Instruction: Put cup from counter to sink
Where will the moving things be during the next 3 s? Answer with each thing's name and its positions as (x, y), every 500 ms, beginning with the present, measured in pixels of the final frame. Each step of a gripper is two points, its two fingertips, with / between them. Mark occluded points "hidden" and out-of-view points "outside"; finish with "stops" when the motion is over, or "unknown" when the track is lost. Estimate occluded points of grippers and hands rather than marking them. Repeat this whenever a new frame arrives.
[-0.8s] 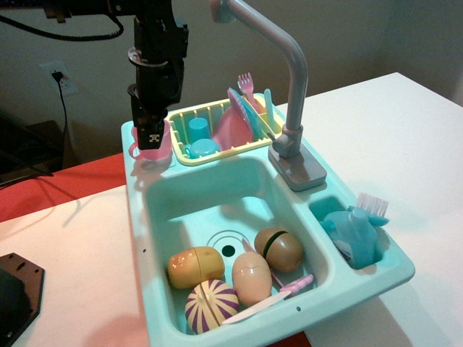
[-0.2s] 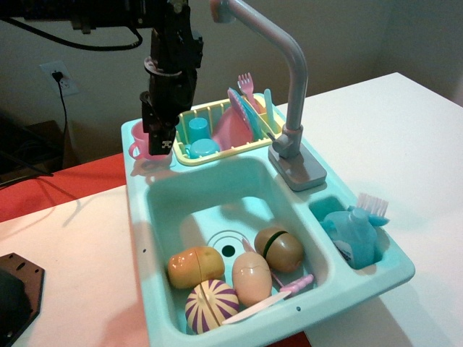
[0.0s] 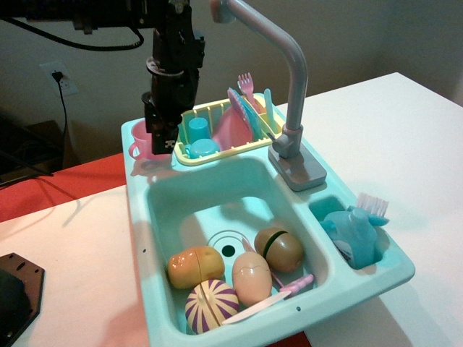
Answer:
pink cup: (151, 142) (151, 141) (148, 140) (158, 127) (175, 142) (191, 165) (208, 189)
black robot gripper: (169, 152)/(156, 134) (166, 158)/(154, 143) (165, 160)/(157, 150) (176, 148)/(170, 140) (193, 163)/(188, 155) (209, 186)/(204, 178) (225, 210)/(221, 201)

